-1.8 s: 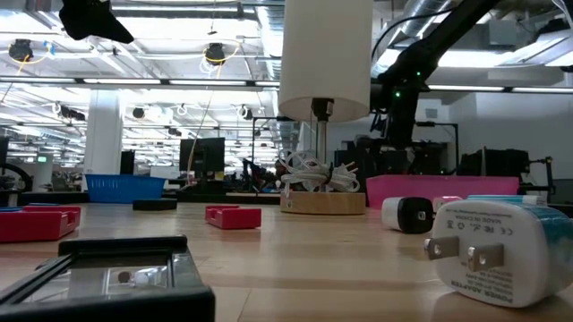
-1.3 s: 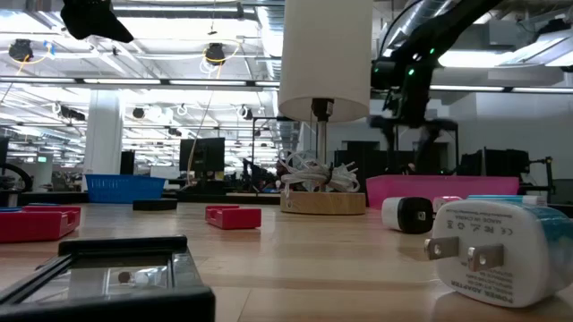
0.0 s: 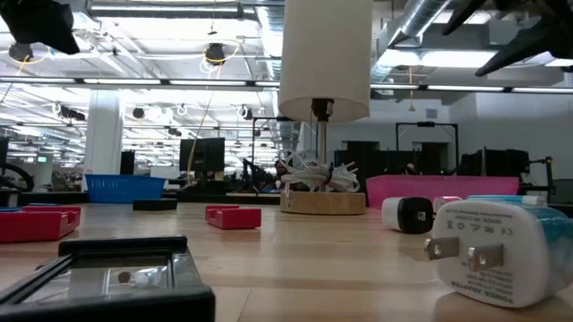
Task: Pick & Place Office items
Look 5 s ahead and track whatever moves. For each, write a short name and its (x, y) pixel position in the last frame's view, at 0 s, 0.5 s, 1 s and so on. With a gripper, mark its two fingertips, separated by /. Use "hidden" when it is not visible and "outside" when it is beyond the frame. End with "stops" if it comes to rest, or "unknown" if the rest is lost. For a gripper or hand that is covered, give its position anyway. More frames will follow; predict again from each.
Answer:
light blue and white charger: (507, 214) (507, 214) (507, 214) (507, 214) (507, 214) (503, 152) (489, 82) (450, 137) (421, 163) hidden hidden
robot's left gripper: (75, 46)/outside (110, 16)/outside outside outside outside outside outside outside outside (129, 5)/outside (132, 7)/outside
robot's right gripper: (441, 23)/(474, 60) (436, 13)/(469, 68) (485, 93)/(519, 118) (496, 168)/(530, 175) (507, 219)/(529, 211) (498, 109)/(518, 112) (478, 88)/(498, 87) (441, 130)/(456, 134) (412, 159)/(423, 162) (406, 155)/(434, 160) (421, 129)/(449, 130)

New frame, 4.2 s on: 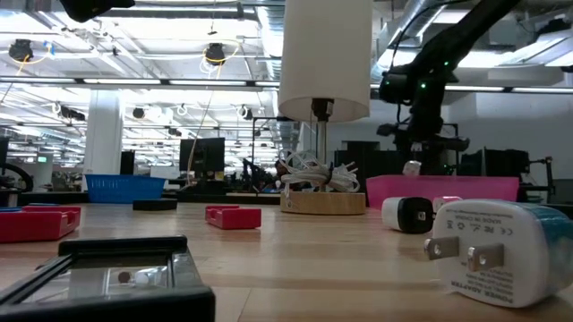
pink charger: (448, 208) (448, 208) (448, 208) (448, 208) (448, 208) (448, 208) (448, 208) (450, 208) (457, 208) (455, 190) (451, 166)
robot's left gripper: outside (129, 5)/outside (134, 8)/outside (133, 6)/outside outside outside outside outside outside outside outside
robot's right gripper: (407, 164)/(419, 167) (405, 142)/(433, 147) (433, 130)/(463, 128) (446, 161)/(480, 162) (443, 169)/(482, 172) (424, 189)/(460, 194) (427, 189)/(459, 194) (441, 191)/(476, 193) (447, 202)/(475, 205) (455, 172)/(474, 175) (460, 133)/(474, 137)

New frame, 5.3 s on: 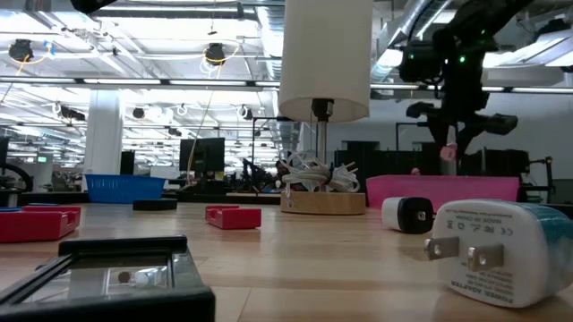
teal and white charger: (504, 252) (504, 252) (504, 252) (504, 252) (504, 252) (504, 252) (504, 252) (504, 252) (488, 203) (463, 121) (450, 111)
robot's right gripper: (444, 147)/(456, 150) (435, 163)/(446, 165) (425, 160)/(446, 166) (404, 112)/(420, 119) outside outside/(430, 20) outside/(494, 110) outside/(458, 215) (438, 198)/(403, 204) (405, 89)/(411, 99) (460, 101)/(474, 103)

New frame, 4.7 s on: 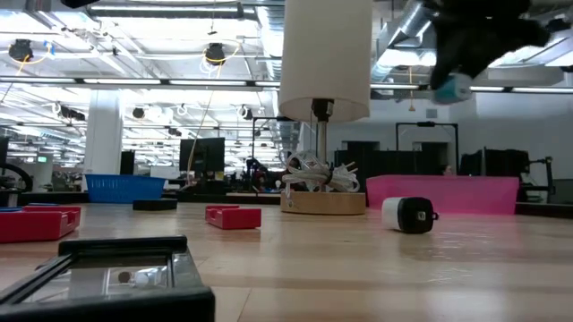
teal and white charger: (452, 89) (448, 126) (433, 158) hidden hidden hidden hidden hidden hidden hidden hidden
black and white charger: (408, 215) (408, 215) (408, 215) (408, 215) (408, 215) (408, 215) (408, 215) (408, 215) (444, 194) (480, 173) (499, 143)
robot's right gripper: (434, 78)/(447, 82) (449, 120)/(462, 122) (426, 145)/(436, 148) (428, 173)/(438, 175) (415, 152)/(439, 157) (407, 106)/(424, 114) (415, 72)/(438, 95) (387, 132)/(428, 142) (391, 197)/(442, 200) (408, 215)/(433, 215) (487, 127)/(513, 123)

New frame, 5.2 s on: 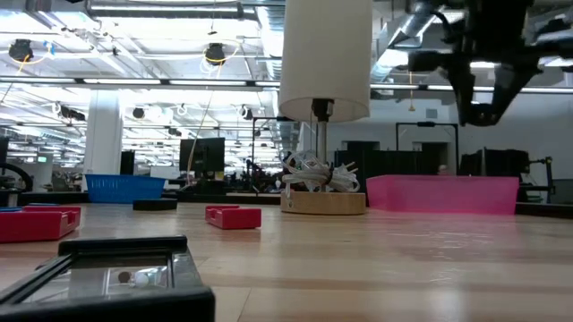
black and white charger: (480, 115) (476, 131) (453, 162) (451, 168) hidden hidden hidden hidden hidden hidden hidden
robot's left gripper: outside outside outside outside outside outside outside outside (160, 78)/(165, 24) (149, 151)/(182, 137) (142, 184)/(174, 185)
robot's right gripper: (468, 112)/(489, 111) (465, 125)/(481, 128) (445, 158)/(459, 159) (447, 172)/(459, 171) (442, 169)/(464, 169) (381, 108)/(396, 114) (411, 46)/(426, 61) outside/(499, 24) outside/(553, 2) outside/(532, 13) outside/(517, 21)

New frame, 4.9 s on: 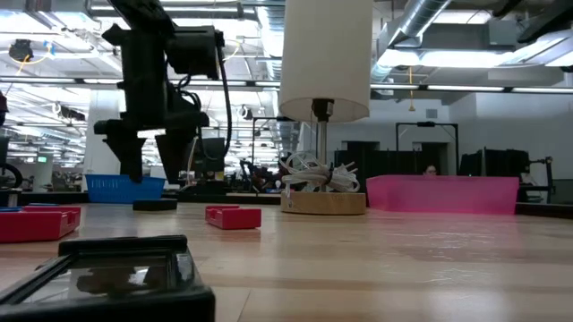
small flat black case: (155, 205) (155, 205) (155, 205) (158, 205) (160, 205) (158, 205) (167, 187) (175, 170) (169, 148) (166, 140) (149, 154)
robot's left gripper: (140, 181)/(172, 182) (151, 187)/(177, 187) (144, 199)/(171, 198) (148, 201)/(170, 200) (150, 201)/(168, 200) (140, 207)/(163, 206) (142, 209)/(157, 208) (167, 175)/(182, 170) (165, 154)/(179, 149) (163, 148)/(174, 141) (145, 160)/(155, 152)
robot's right gripper: outside/(520, 19) (484, 5)/(507, 26) (482, 5)/(506, 25) (479, 6)/(503, 27) (474, 5)/(497, 26) (474, 5)/(496, 26) (474, 5)/(496, 26) (475, 10)/(497, 30) (467, 14)/(488, 33) (460, 19)/(481, 37) (460, 18)/(481, 37)

